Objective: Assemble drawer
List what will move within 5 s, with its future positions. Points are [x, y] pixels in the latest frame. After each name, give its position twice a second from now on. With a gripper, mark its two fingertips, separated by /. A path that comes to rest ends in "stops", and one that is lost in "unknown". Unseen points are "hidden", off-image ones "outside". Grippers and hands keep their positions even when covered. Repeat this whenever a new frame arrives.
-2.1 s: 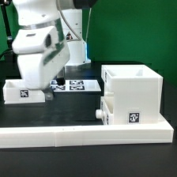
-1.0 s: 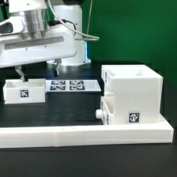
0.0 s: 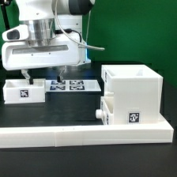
small white drawer with knob: [25, 91] [25, 91] [25, 91] [25, 91] [26, 91] [36, 85] [41, 83] [49, 83] [55, 83] [63, 86] [72, 91]
gripper: [32, 84]/[56, 82] [38, 91]/[61, 90] [35, 93]/[58, 91] [40, 92]/[48, 91] [43, 92]/[45, 92] [50, 87]/[52, 86] [56, 81]/[57, 80] [55, 81]/[56, 80] [55, 81]/[55, 80] [59, 83]/[59, 83] [63, 87]/[63, 87]

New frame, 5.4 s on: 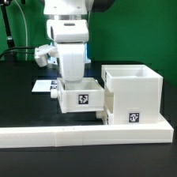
small white drawer with knob: [80, 95] [83, 95] [85, 93] [86, 94] [86, 95] [88, 95] [90, 96] [92, 97] [95, 97] [98, 97] [99, 97]
gripper: [67, 92]/[67, 91] [69, 92]/[69, 91] [75, 90]/[75, 89] [75, 90]/[75, 90] [76, 91]/[76, 90] [80, 93]/[80, 92] [79, 93]/[79, 92] [80, 93]/[80, 93] [82, 93]/[82, 93] [88, 93]/[87, 93] [89, 92]/[86, 87]

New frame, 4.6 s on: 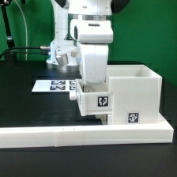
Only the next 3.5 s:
small white drawer with knob: [99, 97] [99, 97] [99, 97] [99, 97] [99, 97] [101, 97] [112, 96] [121, 96]
gripper: [87, 93]/[87, 93] [89, 89]/[86, 84] [84, 71]/[80, 64] [48, 79]/[46, 70] [39, 89]/[38, 78] [54, 96]/[52, 83] [74, 100]/[74, 86] [88, 101]/[87, 86]

